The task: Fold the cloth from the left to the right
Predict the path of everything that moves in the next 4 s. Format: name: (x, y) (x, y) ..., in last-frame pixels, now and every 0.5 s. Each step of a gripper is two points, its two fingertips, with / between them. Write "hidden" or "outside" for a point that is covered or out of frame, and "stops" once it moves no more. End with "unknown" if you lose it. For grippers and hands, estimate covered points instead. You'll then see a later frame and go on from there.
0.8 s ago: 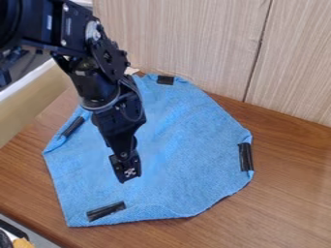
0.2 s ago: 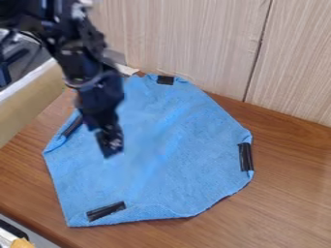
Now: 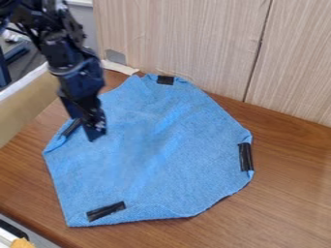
blue cloth: (146, 154) (146, 154) (146, 154) (146, 154) (144, 152) (159, 155) (174, 158) stops
black robot gripper: (96, 138)/(77, 116) (85, 137)/(63, 120) (77, 137)/(60, 126) (70, 134)/(62, 131) (69, 120)/(63, 120) (124, 106)/(118, 105) (177, 127)/(171, 127) (187, 142)/(175, 132) (197, 158)/(178, 137)

